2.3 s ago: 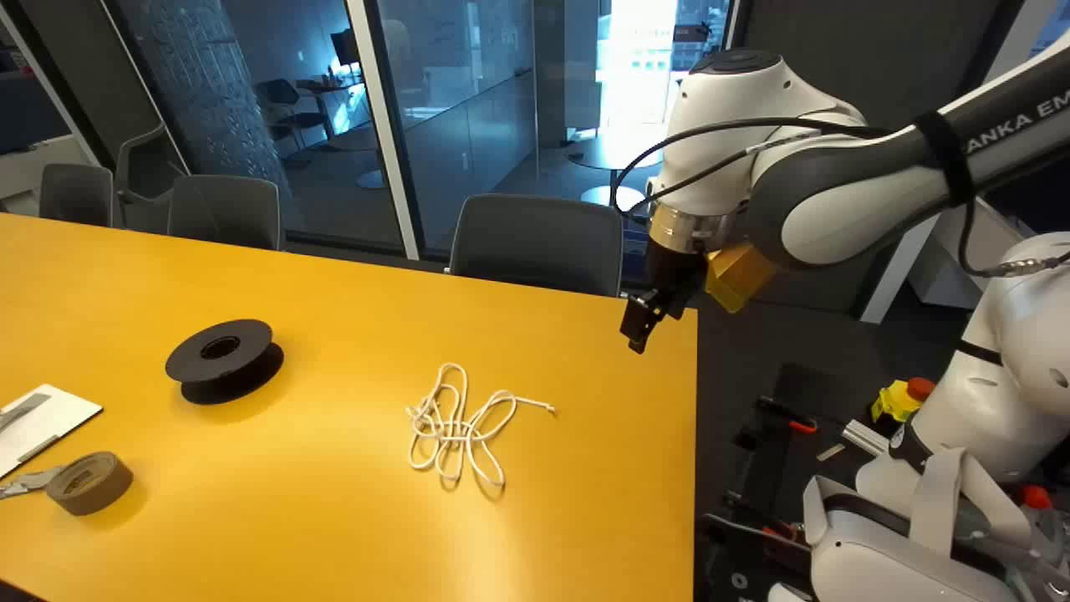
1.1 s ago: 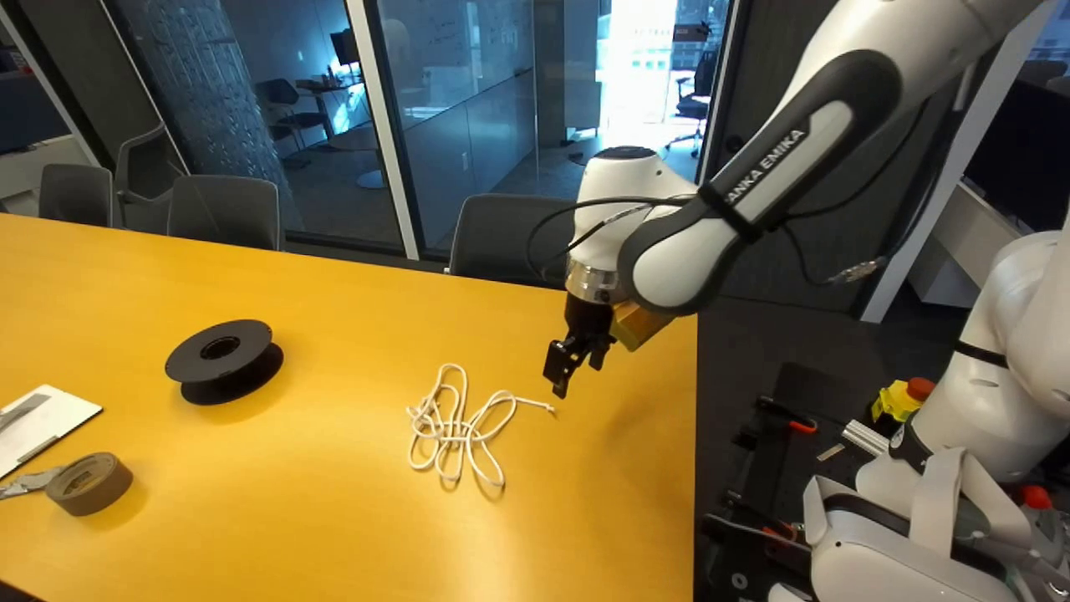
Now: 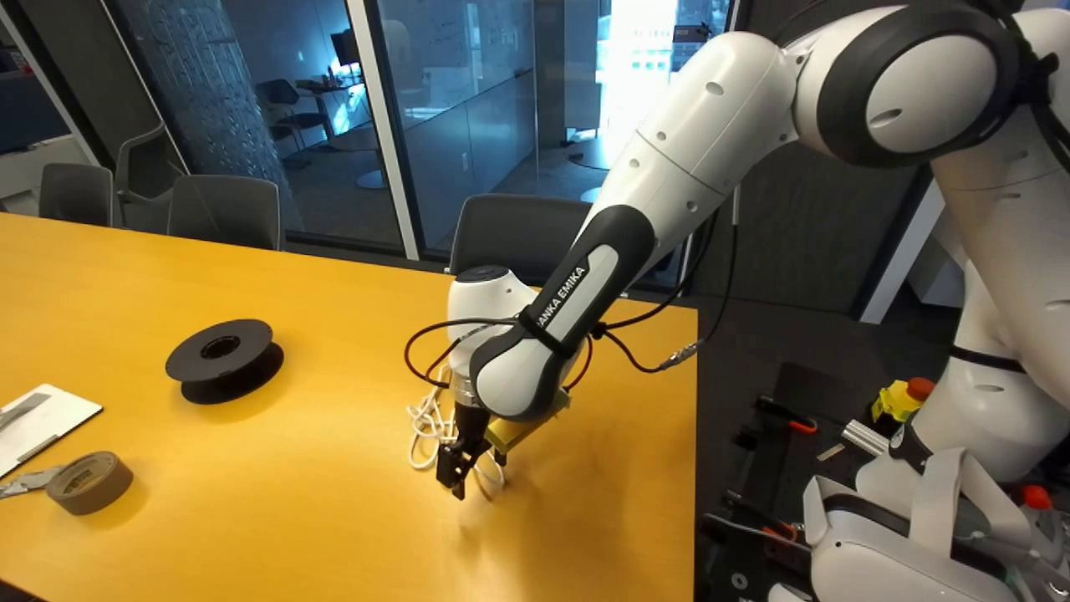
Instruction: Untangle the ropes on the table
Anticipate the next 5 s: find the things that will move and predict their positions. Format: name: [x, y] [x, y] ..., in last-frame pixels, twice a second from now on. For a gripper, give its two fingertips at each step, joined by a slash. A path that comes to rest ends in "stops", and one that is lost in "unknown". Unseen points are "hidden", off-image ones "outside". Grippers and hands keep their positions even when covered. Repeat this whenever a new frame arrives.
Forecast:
white rope: [481, 431] [481, 431] [481, 431] [482, 431] [483, 431] [483, 428] [479, 399] [484, 360] [500, 323] [531, 270] [548, 279]
white rope: [458, 421] [458, 421] [458, 421] [458, 421] [458, 421] [458, 421] [459, 421] [469, 416] [482, 415] stops
gripper: [500, 464]/[462, 496] [490, 462]/[453, 494] [488, 461]/[451, 493] [484, 467]/[463, 488] [478, 474]/[476, 476] [477, 465]/[475, 466] [470, 374]/[469, 375] [485, 267]/[483, 267] [493, 160]/[491, 160] [525, 77]/[522, 76] [558, 96]/[556, 96]

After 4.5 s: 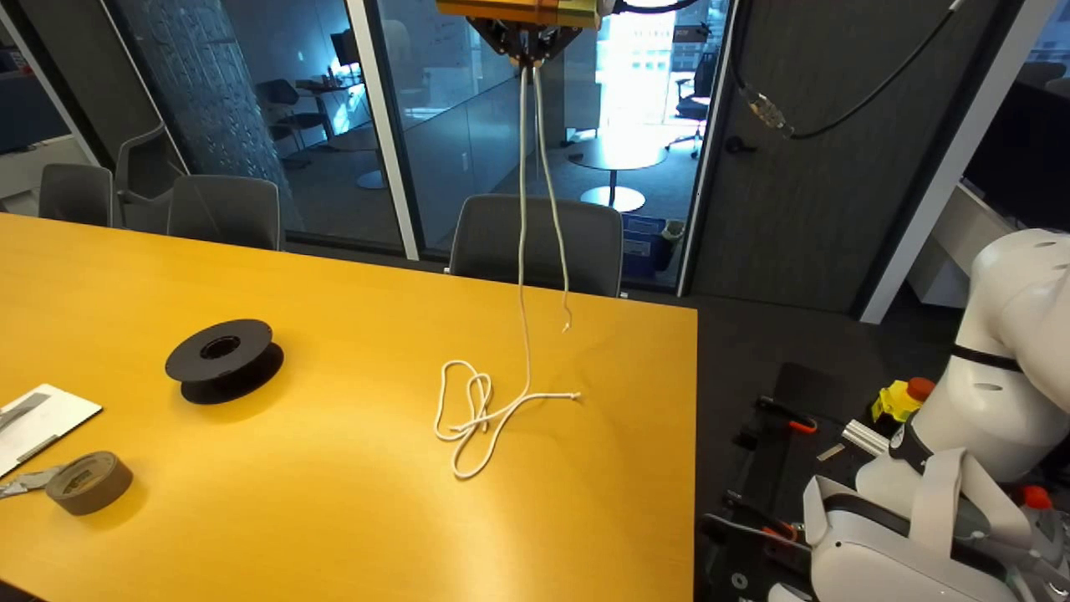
white rope: [533, 266] [549, 280] [569, 312] [581, 336] [586, 355] [589, 371] [598, 387] [599, 388] [602, 379] stops
gripper: [528, 75]/[526, 75] [560, 98]/[558, 98] [582, 147]/[580, 147] [611, 210]/[610, 210] [638, 255]/[636, 255] [651, 319]/[650, 319] [671, 374]/[670, 375] [672, 371]/[671, 372] [673, 339]/[671, 340] [648, 331]/[646, 332] [635, 336]/[618, 342]

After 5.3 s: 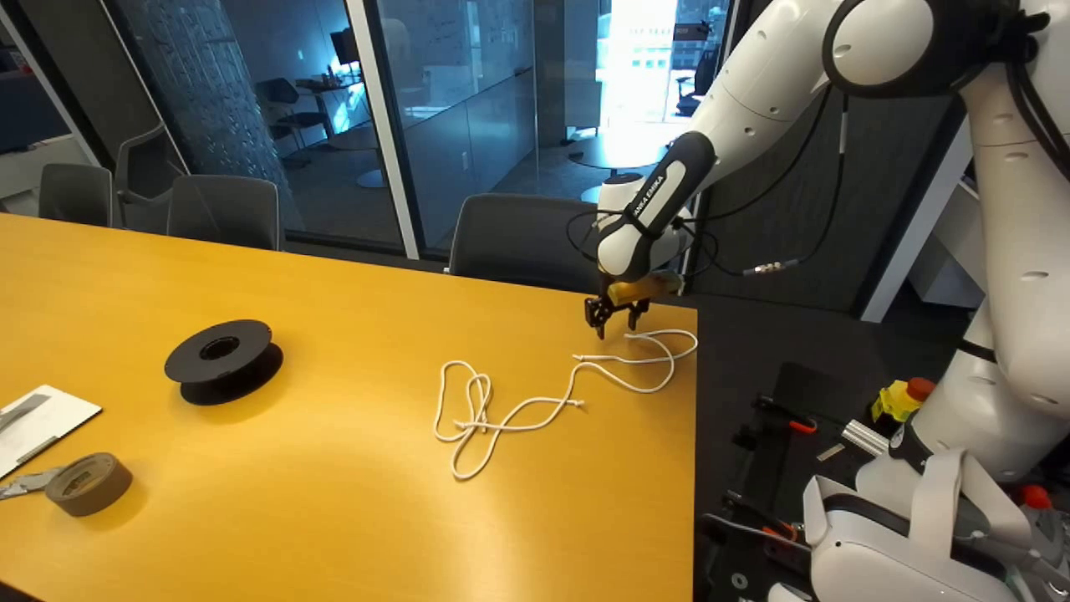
white rope: [485, 416] [485, 416] [485, 416] [485, 416] [485, 416] [485, 416] [485, 416] [484, 417] [482, 416] [476, 408] [466, 397]
gripper: [631, 329]/[604, 338] [598, 340]/[564, 355] [556, 377]/[524, 402] [522, 399]/[493, 430] [491, 434]/[461, 468] [473, 465]/[441, 502] [466, 465]/[435, 505] [462, 464]/[435, 503] [448, 471]/[438, 485] [445, 468]/[444, 470] [429, 384]/[428, 386]

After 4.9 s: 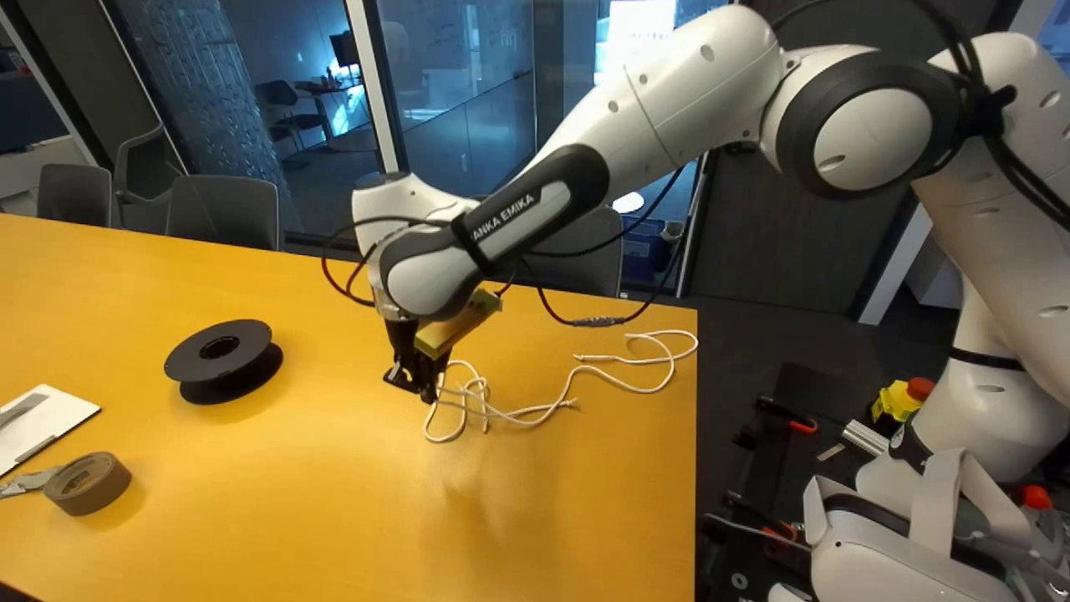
white rope: [471, 401] [432, 369] [435, 316] [426, 344] [447, 390] [477, 418] [503, 411] [509, 422] [508, 439] [507, 456] [509, 470]
gripper: [432, 398]/[430, 399] [405, 284]/[403, 284] [388, 187]/[385, 187] [368, 210]/[365, 211] [409, 307]/[406, 309] [486, 337]/[484, 339] [547, 331]/[546, 333] [567, 378]/[567, 381] [544, 446]/[543, 448] [512, 501]/[512, 503] [503, 537]/[503, 539]

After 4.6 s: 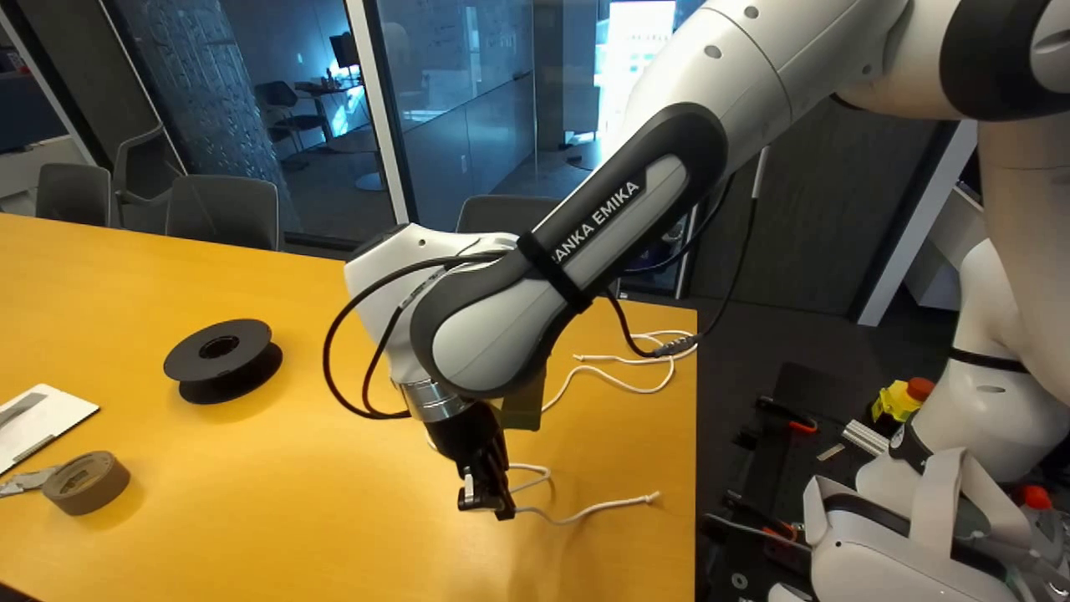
white rope: [507, 460] [509, 473] [512, 486] [515, 498] stops
gripper: [508, 510]/[508, 512] [502, 538]/[502, 542] [500, 521]/[496, 559] [481, 467]/[466, 516] [484, 418]/[468, 461] [505, 406]/[496, 449] [503, 393]/[495, 433] [511, 391]/[500, 428] [515, 391]/[504, 427] [512, 397]/[503, 425] [505, 407]/[503, 414]

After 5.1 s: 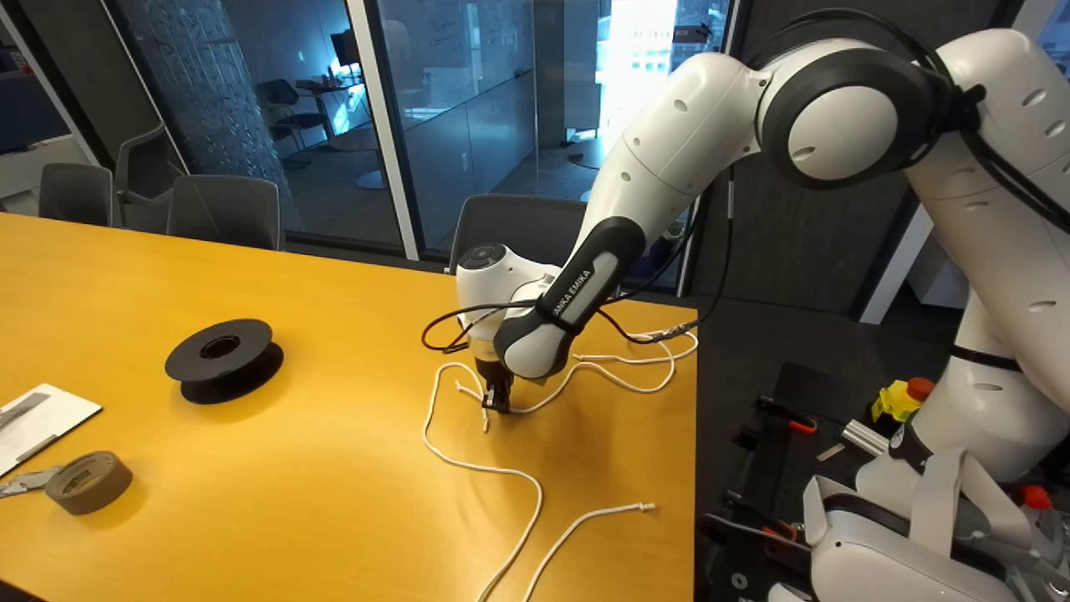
gripper: [505, 408]/[504, 411] [503, 406]/[502, 409] [499, 418]/[498, 421] [512, 438]/[511, 441] [531, 447]/[531, 451] [538, 455]/[538, 459] [537, 431]/[534, 452] [557, 364]/[539, 393] [599, 332]/[571, 356] [638, 302]/[603, 322] [674, 304]/[638, 324]

